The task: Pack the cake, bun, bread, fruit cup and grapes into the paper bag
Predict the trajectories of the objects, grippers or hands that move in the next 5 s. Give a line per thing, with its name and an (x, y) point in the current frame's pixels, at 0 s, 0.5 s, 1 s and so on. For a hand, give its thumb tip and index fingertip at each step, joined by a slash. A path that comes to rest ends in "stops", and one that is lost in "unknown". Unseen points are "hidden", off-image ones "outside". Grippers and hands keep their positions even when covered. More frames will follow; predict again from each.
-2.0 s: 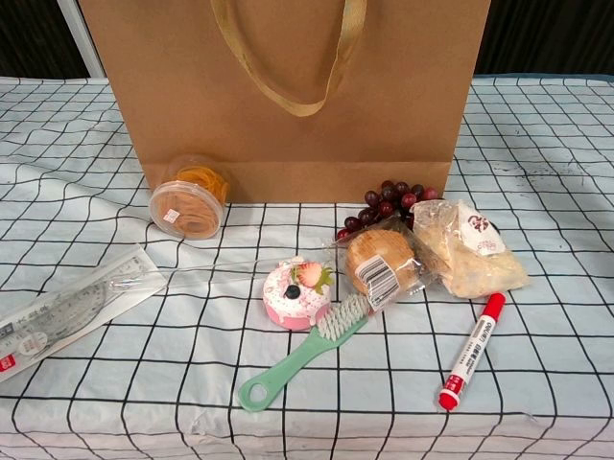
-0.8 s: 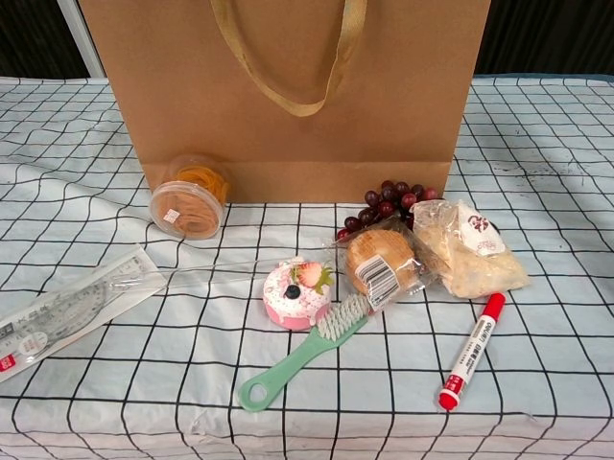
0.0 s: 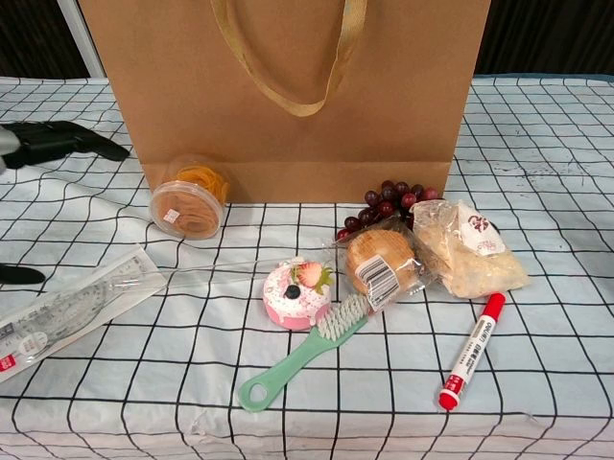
pink strawberry cake: (297, 294) (297, 294) (297, 294) (301, 288) (293, 246) (266, 123) hidden hidden hidden hidden hidden
left robot hand: (43, 278)/(128, 156) (201, 313)/(289, 200) (272, 328)/(344, 244) (279, 320)/(335, 257) (271, 278)/(322, 215) (248, 169)/(297, 88) outside outside outside outside outside

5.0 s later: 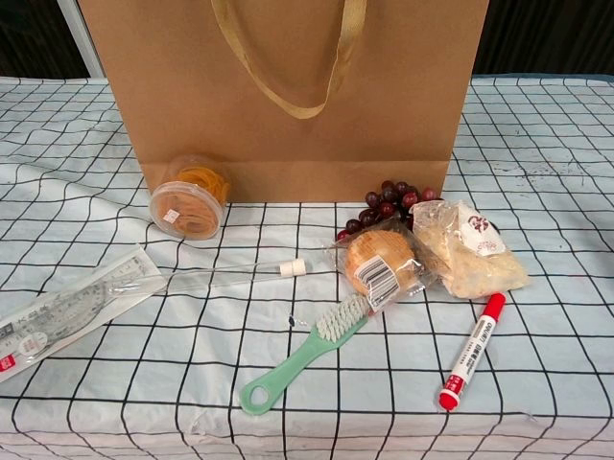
wrapped round bun with barcode: (382, 263) (382, 263) (382, 263) (393, 267) (394, 254) (381, 185) (355, 56) hidden hidden hidden hidden
left robot hand: outside (173, 263)/(265, 143) (331, 278)/(407, 192) (369, 296)/(438, 204) (372, 279)/(434, 208) (351, 212)/(416, 134) (315, 91)/(386, 0) outside outside outside outside

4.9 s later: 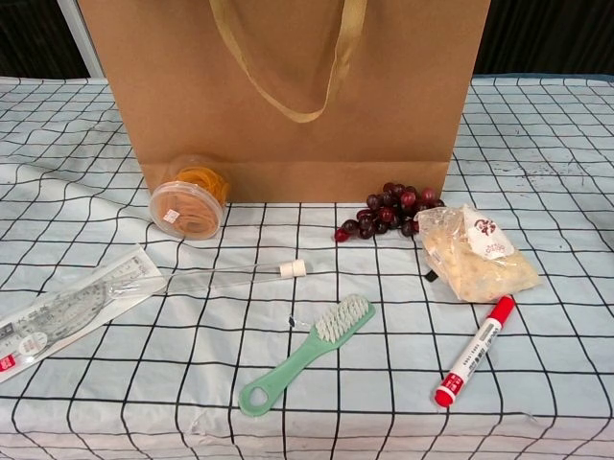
pale bread in plastic wrapper: (474, 254) (474, 254) (474, 254) (474, 254) (474, 254) (467, 248) (460, 245) (460, 241) (501, 165) hidden hidden
right robot hand: outside outside (612, 211)/(606, 108) (541, 242)/(472, 147) (513, 289)/(422, 208) (495, 285)/(418, 202) (476, 276)/(406, 197) (472, 261)/(415, 211) (511, 186)/(462, 126) outside outside

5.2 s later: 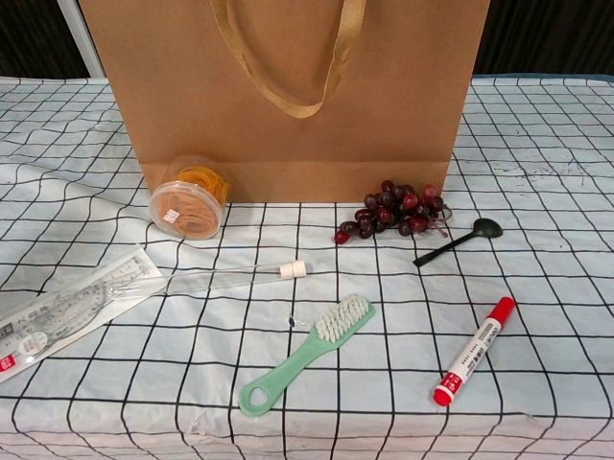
left robot hand: outside outside outside outside outside outside (45, 174)/(92, 29) (143, 196)/(195, 84) (180, 211)/(229, 112) (191, 223)/(240, 132) (194, 225)/(238, 145)

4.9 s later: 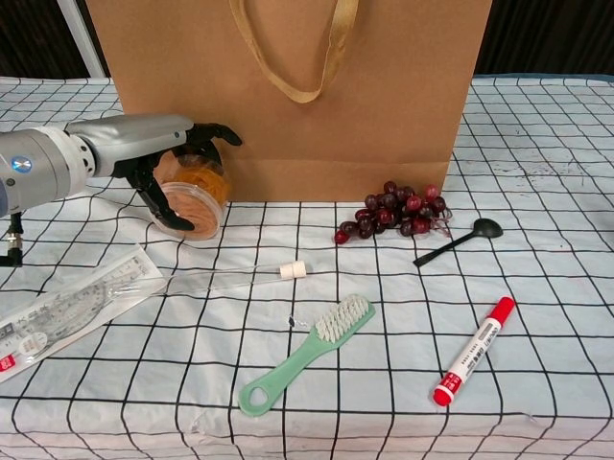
clear cup with orange contents: (190, 198) (184, 198) (198, 170) hidden hidden hidden hidden hidden hidden hidden hidden
left robot hand: (193, 227)/(240, 143) (199, 216)/(236, 146) (211, 191)/(251, 112) outside outside outside outside outside outside outside outside
right robot hand: outside outside outside outside outside outside outside (582, 211)/(508, 95) (441, 237)/(364, 140) (403, 240)/(341, 163) (405, 235)/(361, 190)

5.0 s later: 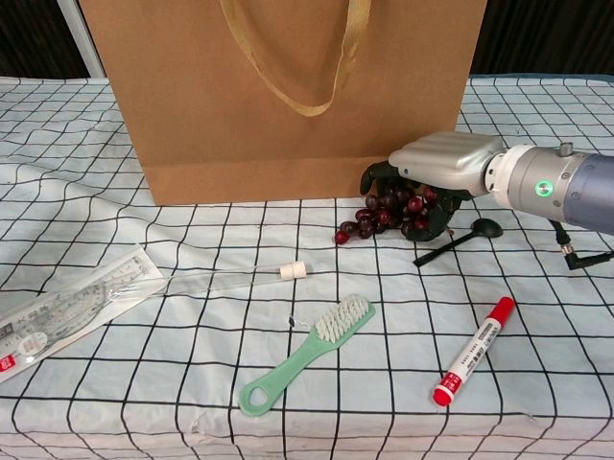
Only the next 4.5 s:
bunch of dark red grapes: (395, 213) (402, 215) (405, 208) (415, 172) (472, 100) (523, 24) hidden hidden hidden hidden
right robot hand: (406, 235)/(363, 192) (401, 231)/(380, 208) (405, 220)/(388, 197) (427, 180)/(411, 155) (491, 96)/(461, 79) (547, 5)/(508, 0) outside outside outside outside

